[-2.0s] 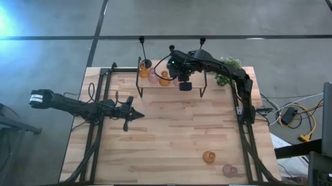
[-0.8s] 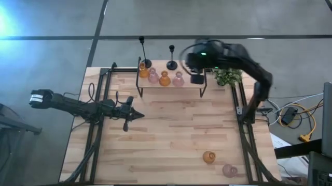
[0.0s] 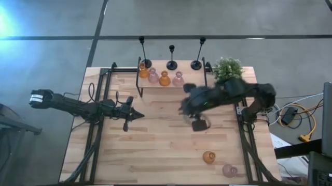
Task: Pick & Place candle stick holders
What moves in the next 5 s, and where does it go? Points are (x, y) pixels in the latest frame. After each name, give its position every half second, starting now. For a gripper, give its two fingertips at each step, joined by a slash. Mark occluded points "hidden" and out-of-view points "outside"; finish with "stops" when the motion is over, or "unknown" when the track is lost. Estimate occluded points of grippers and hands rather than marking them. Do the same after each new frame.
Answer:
robot's right gripper: (181, 112)/(180, 110) (198, 133)/(197, 132) (220, 136)/(220, 135) (225, 149)/(225, 149) (220, 149)/(220, 149) (221, 151)/(217, 146) (221, 152)/(216, 146) (219, 157)/(213, 151) (215, 161)/(210, 155) (210, 164)/(205, 158) (207, 166)/(203, 160)

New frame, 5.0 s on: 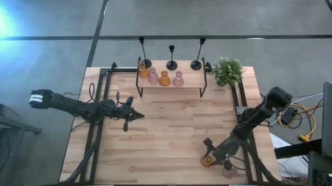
orange glass candle holder: (206, 161) (206, 159) (201, 151) (192, 124) (184, 97) (187, 89) (190, 80) (190, 78) (190, 76) stops
robot's right gripper: (207, 166)/(203, 160) (204, 163)/(202, 159) (200, 157)/(198, 153) (180, 122)/(180, 118) (179, 93)/(181, 90) (183, 84)/(185, 81) (186, 77)/(189, 74) (187, 73)/(189, 71) stops

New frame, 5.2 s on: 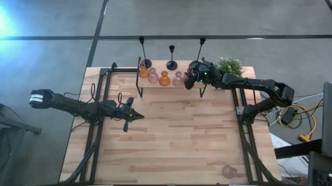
robot's right gripper: (185, 72)/(187, 70) (185, 73)/(187, 70) (184, 73)/(188, 69) (183, 74)/(189, 68) (183, 74)/(189, 68) (183, 73)/(189, 67) (183, 70)/(189, 63) (182, 61)/(188, 54) (179, 66)/(180, 60) (179, 115)/(178, 115) (229, 153)/(229, 153)

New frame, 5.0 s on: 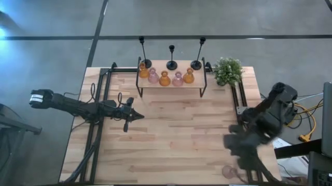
pink glass candle holder: (229, 172) (229, 172) (229, 172) (229, 172) (229, 172) (229, 172) (229, 171) (228, 171) (221, 166) (203, 136) (190, 100)
robot's left gripper: (144, 117)/(144, 117) (144, 117)/(144, 117) (144, 117)/(144, 117) (144, 117)/(144, 117) (144, 117)/(144, 117) (144, 117)/(144, 117) (144, 114)/(144, 114) (144, 106)/(144, 106) stops
robot's right gripper: (232, 155)/(232, 155) (245, 168)/(245, 168) (240, 170)/(240, 170) (236, 170)/(235, 169) (235, 170)/(234, 165) (234, 170)/(233, 164) (233, 169)/(233, 164) (232, 169)/(232, 166) (230, 169)/(230, 169) (202, 140)/(202, 139) (198, 86)/(198, 86)

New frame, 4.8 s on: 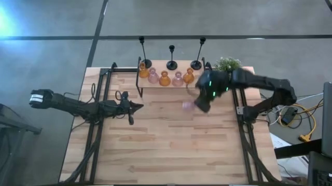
pink glass candle holder: (189, 106) (192, 92) (195, 78) (198, 69) (200, 72) (199, 75) stops
robot's right gripper: (195, 104)/(195, 104) (202, 73)/(202, 73) (205, 71)/(205, 71) (203, 65)/(203, 65) (205, 68)/(206, 68) (202, 72)/(202, 71) (201, 73)/(201, 73) (201, 71)/(201, 71) (201, 71)/(201, 70) (200, 71)/(201, 70) (200, 69)/(202, 68)

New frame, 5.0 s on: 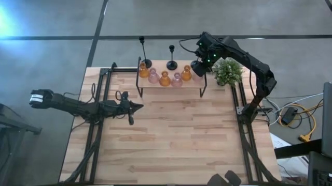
robot's right gripper: (200, 69)/(202, 68) (199, 69)/(202, 66) (201, 63)/(204, 60) (192, 67)/(193, 65) (190, 77)/(190, 76) (189, 76)/(189, 70) (188, 75)/(187, 68) (187, 76)/(187, 69) (187, 77)/(187, 70) (188, 78)/(188, 72) (188, 78)/(188, 73)

